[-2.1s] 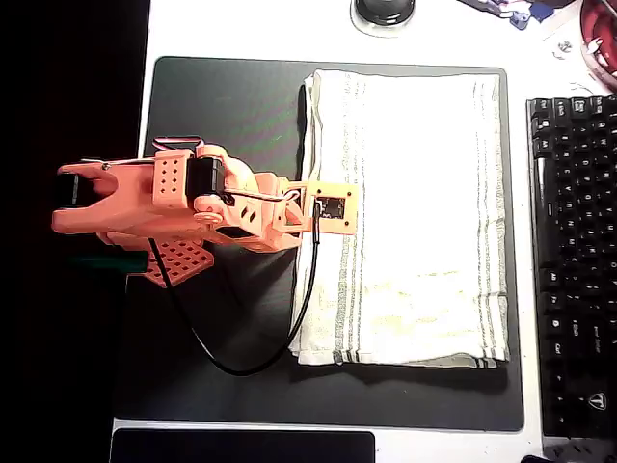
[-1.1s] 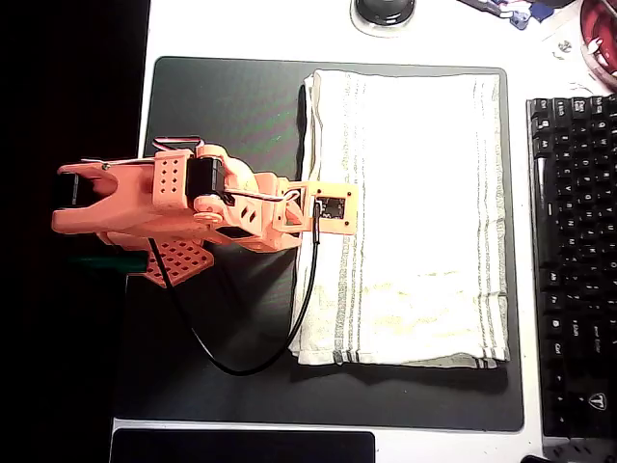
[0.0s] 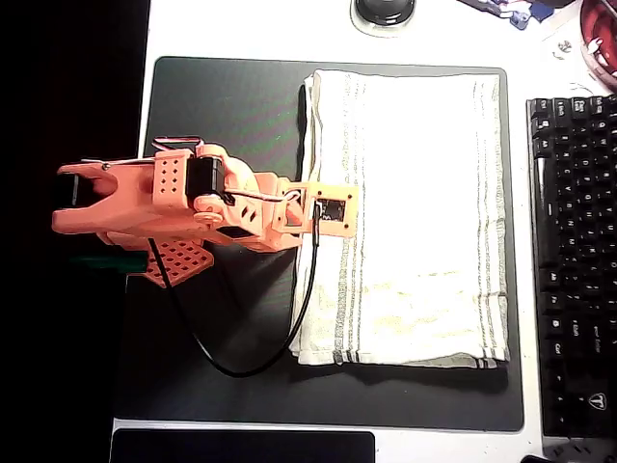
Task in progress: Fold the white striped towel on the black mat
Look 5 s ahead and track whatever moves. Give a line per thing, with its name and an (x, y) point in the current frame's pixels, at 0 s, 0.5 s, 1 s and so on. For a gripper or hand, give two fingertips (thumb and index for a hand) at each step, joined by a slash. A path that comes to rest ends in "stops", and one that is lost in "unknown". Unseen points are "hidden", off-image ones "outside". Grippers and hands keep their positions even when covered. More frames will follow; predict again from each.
white striped towel: (402, 220) (402, 220) (402, 220) (402, 220) (402, 220) (402, 220) (402, 220) (400, 223) (399, 230) (402, 248) (405, 266)
orange robot gripper: (295, 234)/(295, 226) (297, 235)/(296, 226) (309, 220)/(310, 206) (347, 144)/(346, 114) (368, 97)/(368, 55) (379, 97)/(379, 57) (389, 97)/(389, 59) (388, 96)/(388, 72) (387, 106)/(387, 95) (402, 158)/(403, 148) (418, 209)/(420, 200)
human hand: outside outside outside outside (57, 363)/(86, 326) (80, 358)/(108, 323) (103, 352)/(131, 321) (89, 357)/(117, 326) (69, 363)/(99, 331) outside outside

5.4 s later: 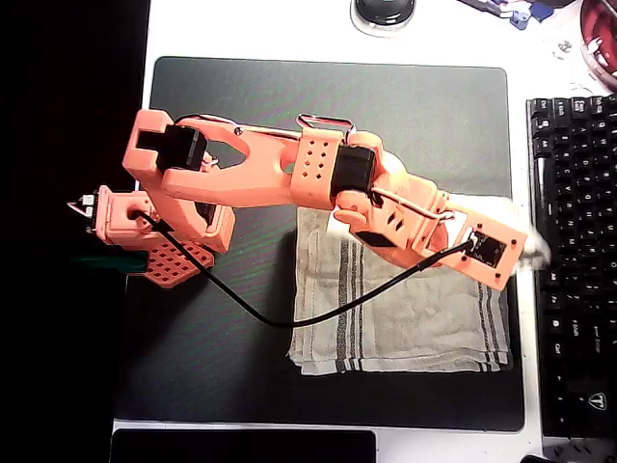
white striped towel: (407, 280) (405, 288) (402, 297) (401, 300) stops
orange robot gripper: (430, 251)/(433, 242) (407, 294)/(411, 286) (384, 337)/(389, 330) (359, 349)/(368, 334) (334, 353)/(347, 329) (313, 357)/(332, 328) (434, 327)/(447, 296) (473, 339)/(481, 313) (473, 330)/(481, 305) (443, 290)/(450, 260) (389, 259)/(393, 231)

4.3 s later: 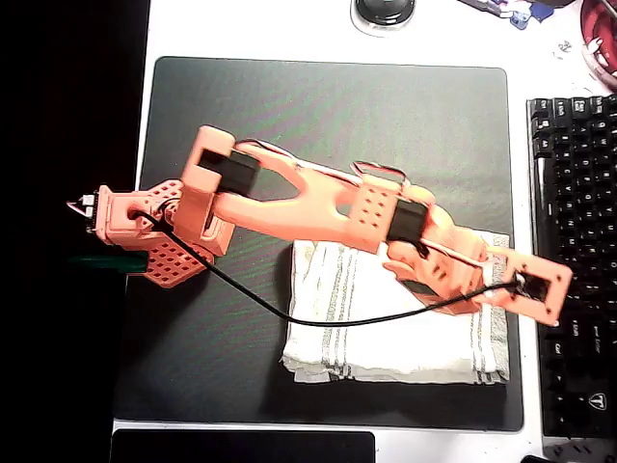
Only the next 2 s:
orange robot gripper: (469, 308)/(476, 280) (405, 262)/(410, 231) (366, 254)/(368, 230) (326, 245)/(327, 229) (303, 240)/(302, 228)

